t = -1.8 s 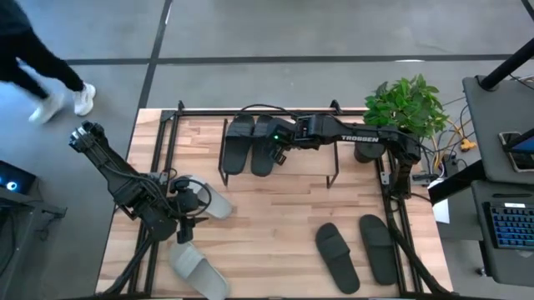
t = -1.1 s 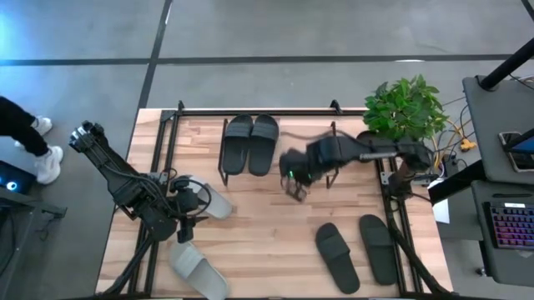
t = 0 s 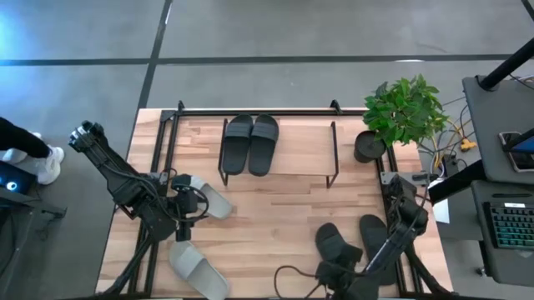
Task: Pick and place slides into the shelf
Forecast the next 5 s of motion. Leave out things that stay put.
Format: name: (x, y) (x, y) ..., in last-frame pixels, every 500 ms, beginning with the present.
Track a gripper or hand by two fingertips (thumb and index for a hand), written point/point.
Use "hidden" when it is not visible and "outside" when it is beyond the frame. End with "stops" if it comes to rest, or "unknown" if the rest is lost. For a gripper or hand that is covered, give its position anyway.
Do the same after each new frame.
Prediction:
black slide sandal: (337, 258) (337, 258) (336, 257) (336, 257) (316, 268) (290, 248) (279, 178) (289, 160) (294, 150) (291, 148) (289, 148)
robot's right gripper: (336, 272)/(339, 263) (333, 265)/(335, 255) (329, 250)/(331, 243) (329, 245)/(329, 245) (315, 250)/(315, 249) (288, 228)/(288, 228) (281, 163)/(281, 162) (298, 127)/(298, 127) (296, 135)/(296, 135) (290, 136)/(292, 132) (291, 138)/(295, 129)

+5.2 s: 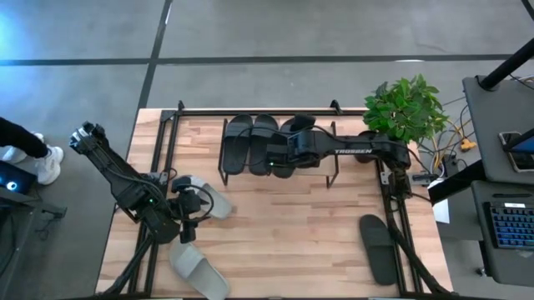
black slide sandal: (379, 249) (379, 249) (379, 249) (379, 249) (379, 249) (379, 248) (380, 247) (375, 247) (337, 233) (303, 181) (302, 147)
passerby's hand: outside outside outside outside outside outside (37, 109)/(45, 108) (15, 190)/(24, 188) outside outside outside
robot's left gripper: (208, 204)/(210, 216) (208, 204)/(210, 216) (208, 204)/(210, 216) (209, 203)/(210, 215) (209, 203)/(210, 215) (209, 201)/(212, 212) (210, 198)/(213, 209) stops
robot's right gripper: (291, 136)/(294, 127) (293, 141)/(296, 132) (290, 192)/(296, 183) (329, 254)/(335, 245) (373, 268)/(378, 259) (375, 250)/(380, 241) (376, 242)/(380, 234) (374, 233)/(375, 232) (333, 229)/(333, 229) (300, 163)/(300, 162) (310, 120)/(310, 120)

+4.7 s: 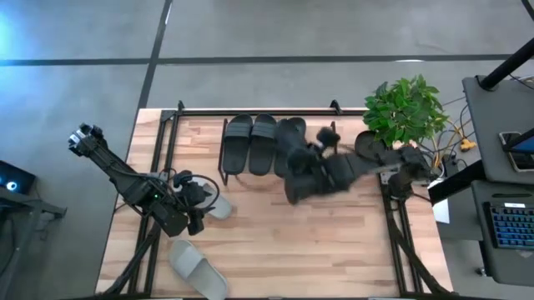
black slide sandal: (290, 148) (290, 148) (290, 148) (290, 150) (288, 155) (288, 156) (288, 157) (287, 160) stops
black slide sandal: (295, 152) (307, 143) (314, 139) (315, 144) (315, 149) (315, 151) (315, 152) (316, 156) (318, 159) stops
wooden shelf with black legs: (279, 151) (279, 151) (280, 151) (280, 153) (279, 157) (279, 159) (279, 159) (278, 162) stops
robot's right gripper: (300, 141)/(300, 141) (313, 124)/(313, 123) (319, 120)/(319, 119) (322, 135)/(323, 134) (318, 142)/(322, 137) (321, 139)/(326, 133) (322, 132)/(322, 132) (323, 139)/(323, 139) (318, 171)/(318, 170) (321, 182)/(322, 180) (307, 190)/(308, 188)

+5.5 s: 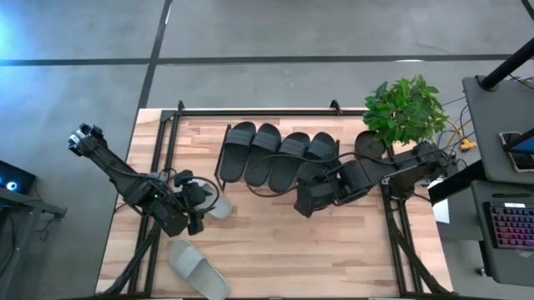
light gray slide sandal: (199, 271) (199, 271) (199, 271) (199, 271) (199, 271) (199, 271) (199, 271) (195, 268) (214, 265) (239, 244) (254, 215)
robot's left gripper: (212, 195)/(215, 206) (211, 196)/(214, 207) (211, 195)/(214, 206) (203, 200)/(206, 211) (194, 224)/(196, 232) (180, 258)/(188, 268) (180, 274)/(191, 283) (178, 264)/(185, 270) (197, 260)/(197, 261) (234, 224)/(234, 224) (249, 197)/(250, 198)
robot's right gripper: (303, 184)/(304, 182) (317, 210)/(318, 208) (329, 188)/(330, 186) (315, 202)/(316, 200) (322, 208)/(324, 206) (336, 206)/(337, 204) (343, 206)/(343, 203) stops

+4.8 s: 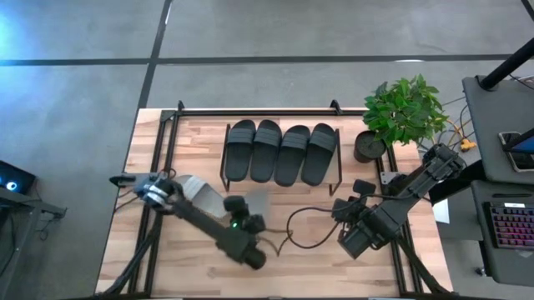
light gray slide sandal: (202, 197) (202, 197) (202, 197) (202, 197) (200, 196) (199, 195) (210, 200) (242, 213) (274, 226) (282, 224) (286, 218)
robot's left gripper: (247, 204)/(247, 204) (250, 189)/(253, 196) (238, 197)/(244, 209) (194, 207)/(201, 215) (186, 200)/(194, 207) (180, 191)/(187, 197) (188, 194)/(188, 195) (233, 233)/(233, 233) (270, 217)/(270, 217) (274, 209)/(274, 209) (277, 203)/(283, 210)
robot's right gripper: (344, 205)/(344, 203) (345, 207)/(346, 205) (345, 207)/(346, 205) (345, 206)/(345, 204) (345, 206)/(345, 204) (344, 206)/(345, 204) (344, 205)/(345, 203) (343, 203)/(344, 201) (354, 208)/(355, 206) (365, 212)/(366, 210) (365, 211)/(366, 209)

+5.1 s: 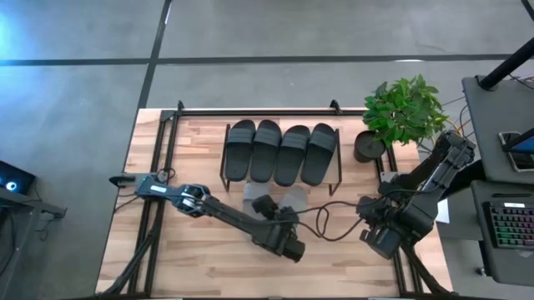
black slide sandal: (292, 156) (292, 156) (292, 156) (292, 156) (292, 156) (292, 156) (281, 165) (269, 162) (262, 141) (260, 124) (260, 117)
black slide sandal: (319, 154) (319, 154) (319, 154) (319, 154) (319, 154) (319, 154) (308, 160) (296, 155) (287, 138) (284, 126) (288, 123)
black slide sandal: (240, 150) (240, 150) (240, 150) (240, 150) (240, 150) (240, 150) (227, 168) (216, 172) (209, 152) (205, 136) (208, 133)
black slide sandal: (265, 151) (265, 151) (265, 151) (265, 151) (265, 151) (265, 151) (254, 165) (242, 165) (235, 149) (231, 134) (229, 125)
light gray slide sandal: (255, 209) (255, 209) (255, 209) (255, 209) (257, 200) (261, 185) (264, 174) stops
wooden shelf with black legs: (281, 158) (281, 158) (281, 158) (281, 158) (281, 158) (281, 158) (272, 169) (262, 172) (254, 159) (247, 143) (245, 134)
robot's left gripper: (275, 203)/(282, 212) (257, 236)/(259, 248) (252, 242)/(252, 243) (251, 240)/(251, 240) (247, 246)/(247, 246) (255, 210)/(255, 210) (256, 207)/(256, 207) (254, 221)/(254, 221) (265, 232)/(265, 232) (265, 234)/(265, 234) (266, 236)/(266, 236)
robot's right gripper: (365, 212)/(366, 210) (359, 221)/(360, 219) (359, 222)/(360, 220) (357, 218)/(358, 216) (357, 213)/(358, 211) (360, 210)/(361, 208) (356, 216)/(357, 214) (334, 236)/(335, 234) (326, 183)/(326, 181) (308, 132)/(309, 131) (286, 131)/(286, 130)

